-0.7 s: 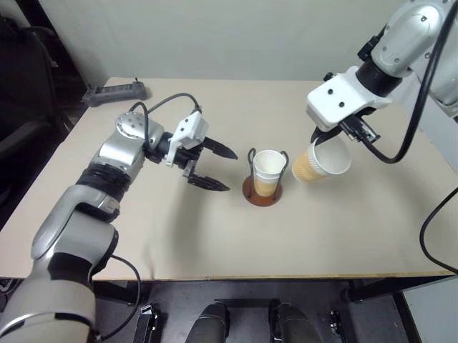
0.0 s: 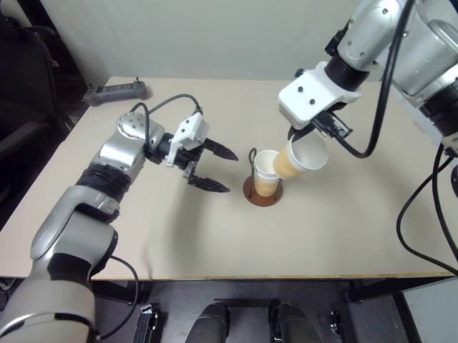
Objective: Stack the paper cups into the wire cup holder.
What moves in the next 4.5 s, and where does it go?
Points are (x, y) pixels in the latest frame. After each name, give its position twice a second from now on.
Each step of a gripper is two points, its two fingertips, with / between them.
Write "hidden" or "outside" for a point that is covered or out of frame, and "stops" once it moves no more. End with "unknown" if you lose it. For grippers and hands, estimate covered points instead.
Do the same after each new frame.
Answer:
tan and white paper cup: (301, 155) (289, 149) (277, 144) (275, 145) (276, 149) (267, 161) (267, 164) stops
left gripper: (238, 159)/(230, 191) (238, 161)/(230, 193) (238, 164)/(229, 194) (237, 166)/(228, 197) (236, 165)/(227, 196) (235, 164)/(226, 196) (235, 160)/(227, 191) (224, 145)/(221, 175) (201, 141)/(206, 165) (172, 130)/(190, 146)
right gripper: (288, 140)/(293, 142) (276, 135)/(280, 137) (263, 129)/(267, 132) (262, 130)/(265, 133) (263, 135)/(268, 138) (253, 129)/(273, 148) (276, 93)/(292, 132) (331, 117)/(330, 149) (341, 143)/(332, 166) (339, 166)/(325, 185)

